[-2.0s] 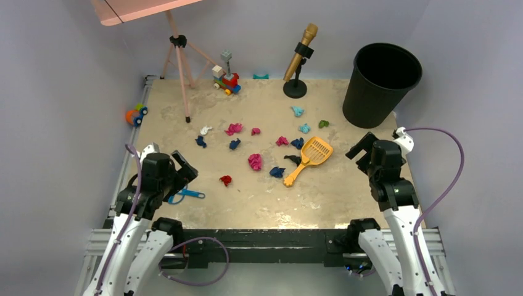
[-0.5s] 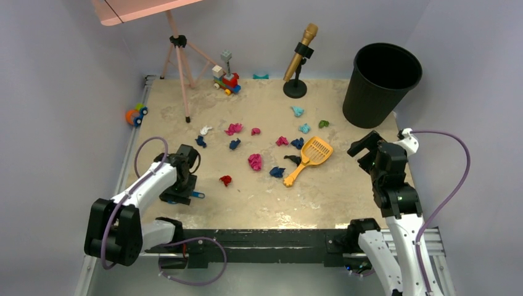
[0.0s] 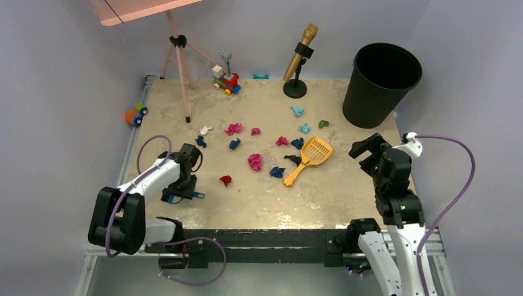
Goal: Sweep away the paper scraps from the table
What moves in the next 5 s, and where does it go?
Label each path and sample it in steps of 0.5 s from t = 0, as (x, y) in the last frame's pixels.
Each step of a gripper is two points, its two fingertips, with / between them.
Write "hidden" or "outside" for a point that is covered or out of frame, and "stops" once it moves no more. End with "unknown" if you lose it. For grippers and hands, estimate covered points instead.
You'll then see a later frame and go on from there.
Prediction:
blue hand brush: (181, 194) (185, 184) (219, 146) (272, 160) (280, 163) (284, 158) (288, 152) (291, 146) (290, 140) stops
robot's left gripper: (189, 198)/(191, 191) (194, 186)/(195, 183) (219, 159)/(222, 158) (262, 170)/(264, 172) (268, 170)/(270, 173) (270, 167)/(272, 170) (258, 157)/(269, 165) (266, 146)/(270, 141) (267, 140)/(265, 137) (269, 144)/(268, 140) (271, 144)/(271, 141)
robot's right gripper: (355, 143)/(374, 158) (353, 144)/(372, 159) (323, 149)/(340, 156) (303, 143)/(317, 144) (286, 152)/(297, 153) (283, 156)/(284, 156) (288, 156)/(289, 156) (297, 142)/(297, 142) (296, 136)/(296, 136) stops

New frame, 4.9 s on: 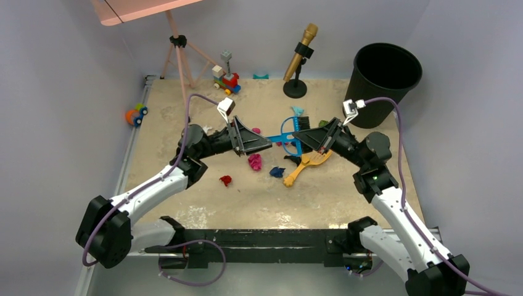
blue hand brush: (288, 137) (288, 137) (288, 138) (251, 143) (214, 148) (177, 153) (176, 153) (179, 151) (186, 148) (211, 150) (227, 157)
orange slotted scoop: (311, 158) (311, 158) (311, 158) (311, 158) (311, 158) (311, 158) (311, 159) (310, 148) (286, 154) (252, 178) (250, 183)
robot's left gripper: (271, 144)/(271, 141) (271, 144)/(271, 141) (271, 141)/(271, 141) (218, 138)/(220, 138) (183, 154)/(185, 153) (174, 155)/(176, 155) (175, 156)/(176, 156) (179, 157)/(181, 156) (186, 153)/(187, 153) (207, 153)/(208, 153) (225, 157)/(227, 157)
robot's right gripper: (294, 133)/(294, 133) (294, 133)/(294, 133) (293, 137)/(298, 138) (307, 141)/(323, 145) (293, 168)/(308, 175) (293, 167)/(305, 175) (293, 172)/(300, 177) (306, 165)/(310, 167) (290, 173)/(294, 172) (262, 206)/(265, 203) (264, 202)/(268, 199)

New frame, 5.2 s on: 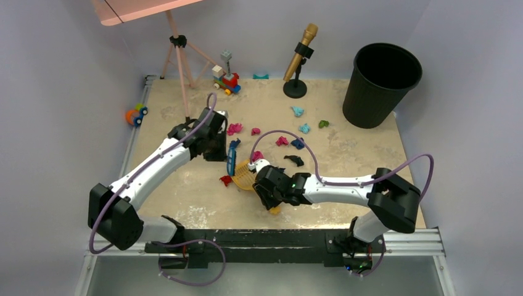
blue hand brush: (228, 159) (232, 155) (233, 156) (233, 157) (232, 158) (231, 158) (217, 148) (199, 136) hidden (212, 140) (200, 161)
orange slotted scoop: (252, 182) (250, 182) (248, 179) (248, 181) (248, 183) (250, 182) (256, 176) (268, 166) (283, 159) stops
white paper scrap: hidden hidden hidden hidden hidden hidden hidden hidden (205, 130) (231, 143) hidden
dark blue paper scrap: hidden hidden hidden hidden hidden hidden hidden (202, 142) (204, 143) (240, 162) (240, 162)
robot's left gripper: (225, 160)/(226, 160) (228, 156)/(230, 156) (229, 157)/(230, 157) (230, 157)/(231, 157) (229, 159)/(230, 159) (228, 160)/(229, 160) (220, 151)/(221, 151) (192, 114)/(193, 114) (206, 128)/(207, 129) (211, 130)/(212, 131) (183, 171)/(185, 171)
robot's right gripper: (263, 203)/(269, 198) (261, 200)/(272, 192) (254, 188)/(268, 180) (249, 181)/(263, 175) (240, 195)/(254, 189) (250, 195)/(255, 193) (257, 192)/(262, 191) (275, 183)/(280, 181) (289, 178)/(294, 176) (286, 178)/(292, 176) (292, 180)/(298, 179)

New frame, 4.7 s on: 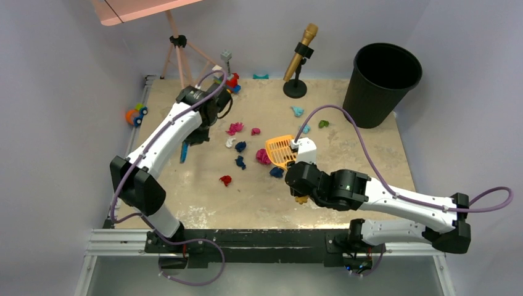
blue hand brush: (186, 149) (209, 169) (228, 174) (234, 154) hidden hidden hidden (296, 98) (284, 111) (274, 121) (307, 112)
orange slotted scoop: (284, 160) (285, 159) (287, 157) (294, 157) (299, 162) (310, 161) (321, 159) (332, 158) stops
white paper scrap: (230, 142) hidden hidden hidden (231, 143) (239, 150) (247, 156) (253, 161) stops
dark blue paper scrap: (240, 162) (240, 162) (242, 160) (245, 156) (246, 157) (250, 162) (254, 168) (257, 172) stops
dark blue paper scrap: (240, 146) (240, 146) (240, 146) (241, 147) (242, 148) (249, 153) (255, 158) (260, 162) stops
red paper scrap: (226, 180) (228, 179) (240, 176) (262, 169) (263, 170) (265, 172) (267, 174) stops
large pink paper scrap: (263, 156) (263, 156) (263, 156) (263, 156) (264, 157) (269, 159) (274, 161) stops
pink paper scrap: (235, 128) hidden hidden hidden (237, 130) (250, 138) (264, 147) (274, 153) stops
small pink paper scrap: (256, 131) hidden hidden (256, 131) (257, 131) (261, 134) (266, 138) stops
light blue paper scrap: (297, 111) (297, 111) (297, 111) (297, 111) (297, 111) (297, 111) (297, 111) (296, 112) (284, 118) (274, 123) (273, 123)
robot's left gripper: (188, 144)/(189, 144) (192, 177)/(193, 177) (247, 165)/(248, 164) (219, 137)/(220, 137) (224, 119)/(225, 120) (254, 141)/(255, 142) (249, 116)/(250, 117) (298, 97)/(299, 97) (297, 111)/(298, 110) (269, 123)/(270, 122) (312, 91)/(313, 90)
robot's right gripper: (290, 180)/(295, 178) (292, 180)/(298, 178) (291, 177)/(296, 175) (295, 176)/(301, 175) (299, 181)/(304, 181) (300, 180)/(306, 180) (306, 180)/(312, 179) (328, 177)/(334, 179) stops

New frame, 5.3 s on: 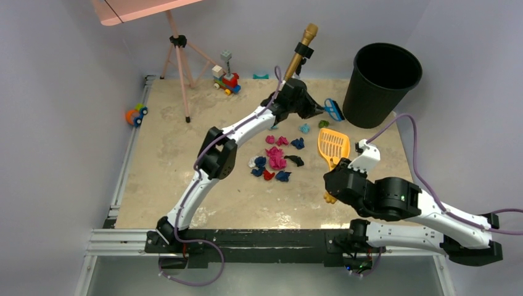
blue hand brush: (331, 109) (305, 116) (280, 113) (270, 88) hidden hidden hidden (272, 149) (267, 154) (265, 143) (244, 142)
orange slotted scoop: (333, 155) (322, 160) (310, 166) (295, 191) (286, 205) (283, 202) (282, 192) (282, 184) (282, 181) (280, 179) (284, 170)
large pink paper scrap: (278, 163) (278, 163) (278, 163) (278, 163) (278, 163) (277, 166) (275, 170) (274, 174) (273, 175) (271, 171) (278, 162)
pink paper scrap: (274, 153) (274, 153) (274, 153) (274, 153) (274, 153) (273, 156) (271, 161) (270, 166) (269, 169) (266, 165) (273, 155)
small pink paper scrap: (270, 140) (270, 140) (270, 140) (270, 140) (270, 140) (270, 145) (271, 152) (272, 160) (270, 165) (271, 161) (276, 150)
small pink paper scrap: (282, 141) (281, 142) (280, 143) (279, 143) (279, 143) (279, 148) (278, 156) (277, 163) (277, 167) (277, 163) (284, 155)
light blue paper scrap: (273, 123) hidden (273, 123) (273, 123) (273, 123) (274, 134) (275, 145) (276, 155) (274, 159) (272, 153) (282, 144)
light blue paper scrap: (305, 128) (293, 131) (280, 135) (277, 136) (277, 136) (278, 140) (280, 147) (281, 153) (280, 154) (280, 155) (289, 145)
green paper scrap: (324, 123) (308, 128) (291, 134) (287, 135) (287, 135) (287, 138) (287, 142) (288, 146) (287, 146) (287, 146) hidden
robot's left gripper: (323, 110)/(323, 109) (287, 128)/(288, 128) (272, 123)/(273, 123) (267, 93)/(268, 94) (263, 109)/(264, 110) (274, 126)/(274, 128) (274, 133)/(274, 134) (271, 146)/(272, 147) (270, 150)/(270, 151) (263, 140)/(264, 141) (253, 129)/(254, 130)
robot's right gripper: (326, 175)/(332, 176) (326, 175)/(332, 177) (313, 181)/(319, 181) (298, 210)/(303, 208) (292, 225)/(297, 223) (291, 217)/(295, 216) (291, 207)/(295, 206) (287, 201)/(292, 200) (287, 196)/(291, 195) (284, 195)/(289, 193) (284, 191)/(289, 190)

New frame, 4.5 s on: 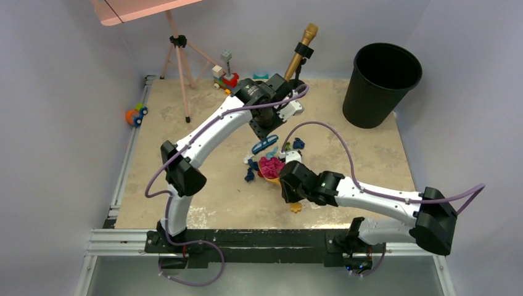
blue hand brush: (265, 143) (244, 142) (228, 143) (225, 152) (224, 155) (221, 159) (224, 159) stops
orange slotted scoop: (279, 179) (284, 170) (288, 161) (286, 152) (289, 144) (299, 116) (329, 85) (352, 71) (373, 59) (371, 58) (374, 66)
large pink paper scrap: (271, 171) (278, 162) (282, 153) (281, 143) (284, 135) (293, 107) (326, 73) (354, 62) (381, 52) (378, 54) (382, 63)
pink paper scrap: (266, 165) (273, 155) (278, 145) (277, 136) (280, 128) (290, 99) (323, 67) (352, 55) (379, 45) (377, 46) (382, 56)
small pink paper scrap: (270, 161) (276, 150) (280, 139) (279, 130) (282, 121) (293, 92) (328, 60) (358, 51) (384, 42) (380, 41) (385, 50)
small pink paper scrap: (277, 164) (284, 155) (289, 146) (288, 136) (291, 128) (302, 100) (333, 64) (363, 55) (389, 46) (381, 46) (385, 54)
light blue paper scrap: (272, 153) (282, 144) (289, 136) (288, 127) (291, 119) (303, 90) (333, 59) hidden hidden (382, 60) hidden
light blue paper scrap: (280, 155) (289, 145) (295, 136) (294, 128) (297, 121) (302, 98) hidden hidden hidden (383, 63) hidden
robot's left gripper: (262, 138)/(263, 139) (250, 129)/(251, 130) (223, 144)/(224, 144) (221, 152)/(222, 153) (221, 153)/(222, 154) (218, 158)/(219, 159) (221, 159)/(222, 160) stops
robot's right gripper: (284, 195)/(288, 193) (286, 191)/(291, 189) (291, 176)/(296, 175) (289, 165)/(294, 165) (291, 169)/(296, 168) (298, 134)/(304, 134) (330, 101)/(337, 102) (357, 83)/(362, 86) (363, 72)/(366, 76) (363, 69)/(363, 73) (365, 80)/(363, 84)

